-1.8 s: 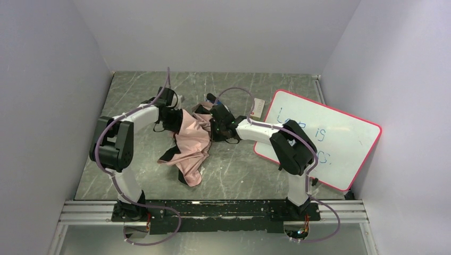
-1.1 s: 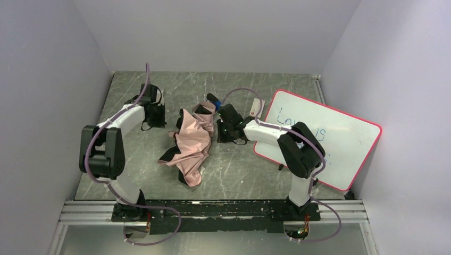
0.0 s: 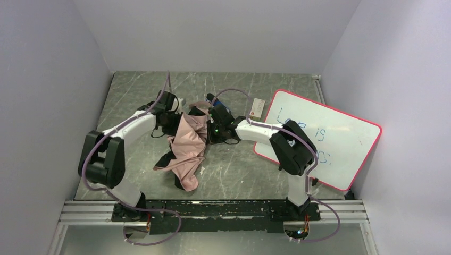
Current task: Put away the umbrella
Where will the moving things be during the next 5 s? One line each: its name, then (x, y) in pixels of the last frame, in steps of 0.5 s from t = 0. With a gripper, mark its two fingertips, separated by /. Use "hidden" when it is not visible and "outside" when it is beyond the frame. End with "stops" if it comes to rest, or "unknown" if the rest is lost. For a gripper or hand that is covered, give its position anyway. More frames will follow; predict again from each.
pink and black folding umbrella: (185, 149) (185, 149) (185, 149) (191, 150) (198, 151) stops
robot's left gripper: (180, 136)/(181, 136) (162, 126)/(165, 126) (160, 141)/(160, 141) (178, 142)/(178, 143) (179, 142)/(179, 142) (168, 116)/(175, 118) (157, 117)/(175, 122) (156, 119)/(174, 123) (157, 120)/(175, 124) (160, 121)/(177, 126) (162, 122)/(179, 126)
robot's right gripper: (207, 143)/(210, 143) (221, 132)/(225, 131) (220, 140)/(224, 140) (216, 146)/(219, 146) (220, 144)/(226, 143) (214, 129)/(229, 119) (203, 129)/(214, 114) (201, 143)/(207, 126) (205, 158)/(208, 141) (203, 159)/(205, 145) (206, 159)/(208, 147)

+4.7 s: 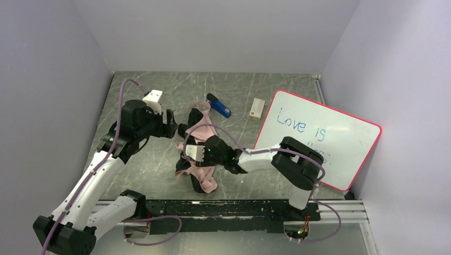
robot's left gripper: (161, 122)/(178, 126) (160, 120)/(179, 124) (147, 101)/(168, 100) (148, 88)/(160, 83) (159, 87)/(169, 83) (162, 87)/(174, 85) (162, 88)/(175, 87) (167, 82)/(180, 80) (168, 83)/(179, 80) (168, 87)/(180, 82) (148, 56)/(170, 56)
robot's right gripper: (204, 157)/(205, 147) (209, 158)/(213, 142) (203, 145)/(219, 131) (180, 132)/(197, 134) (155, 123)/(172, 129) (152, 130)/(166, 136) (152, 130)/(161, 136) (154, 123)/(165, 130) (153, 124)/(164, 132) (153, 126)/(165, 135) (160, 118)/(178, 123)

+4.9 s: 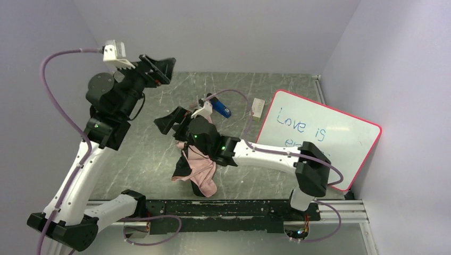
robot's left gripper: (154, 60)/(174, 58) (135, 71)/(161, 76) (147, 87)/(169, 96) (151, 91)/(172, 102) (158, 98)/(176, 111) (161, 102)/(179, 116) (167, 107)/(182, 122) (180, 124)/(189, 140) (189, 140)/(191, 157) (192, 149)/(192, 166) (196, 154)/(195, 170)
robot's right gripper: (156, 120)/(173, 125) (209, 107)/(230, 106) (208, 141)/(220, 127) (204, 150)/(209, 133) (204, 158)/(205, 142) (204, 155)/(204, 148) (204, 159)/(204, 151) (205, 164)/(206, 157) stops

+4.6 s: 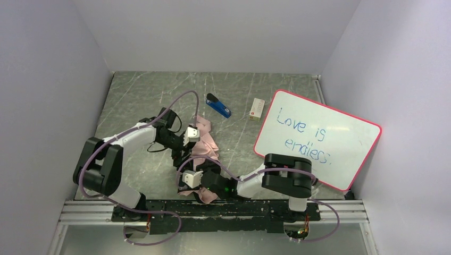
robot's left gripper: (193, 152)/(193, 167) (195, 155)/(194, 171) (196, 160)/(195, 168) (196, 161)/(196, 166) (196, 158)/(196, 163) (196, 154)/(197, 159) (195, 153)/(196, 158) (195, 152)/(196, 158) (194, 151)/(195, 157) (190, 151)/(191, 157) (194, 154)/(194, 161)
robot's right gripper: (205, 166)/(206, 159) (205, 166)/(206, 159) (205, 165)/(206, 159) (203, 167)/(207, 155) (205, 168)/(219, 156) (194, 171)/(214, 165) (197, 177)/(215, 171) (208, 178)/(212, 176) (205, 180)/(219, 170) (222, 149)/(235, 139) (214, 151)/(221, 136)

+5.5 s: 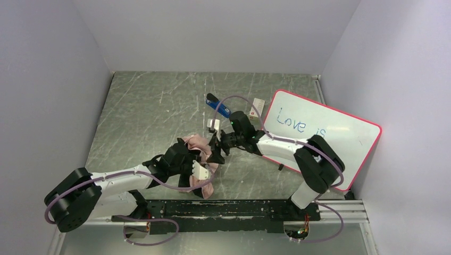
pink and black folding umbrella: (198, 166) (198, 166) (198, 166) (196, 166) (194, 166) (194, 167) (198, 169) (200, 173) stops
robot's left gripper: (195, 154)/(195, 160) (196, 154)/(195, 160) (191, 142)/(193, 160) (169, 144)/(174, 162) (158, 144)/(166, 161) (163, 129)/(172, 145) (175, 142)/(179, 161) (184, 147)/(183, 166) (196, 151)/(195, 167) (197, 160)/(196, 175) (199, 165)/(198, 176)
robot's right gripper: (206, 161)/(208, 145) (204, 167)/(205, 153) (204, 161)/(205, 157) (204, 159)/(205, 155) (201, 161)/(202, 156) (206, 162)/(206, 157) (208, 167)/(208, 163) stops

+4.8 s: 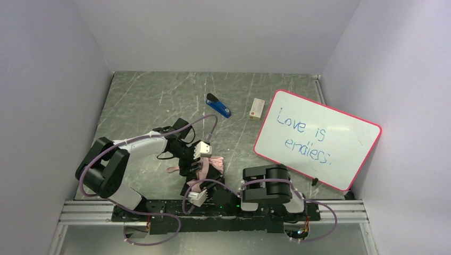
pink and black folding umbrella: (202, 175) (202, 175) (203, 173) (204, 167) (203, 162) (203, 161) (203, 161) (204, 161) (204, 160) stops
robot's left gripper: (198, 162)/(197, 177) (198, 169)/(198, 173) (198, 166)/(198, 172) (199, 159)/(199, 165) (197, 153)/(198, 159) stops
robot's right gripper: (208, 170)/(208, 167) (210, 169)/(210, 166) (210, 180)/(211, 171) (208, 183)/(218, 173) (218, 161)/(227, 159) (210, 158)/(218, 160) (206, 159)/(214, 161) (207, 160)/(208, 160) (206, 172)/(206, 172) (210, 174)/(210, 174) (214, 177)/(214, 176)

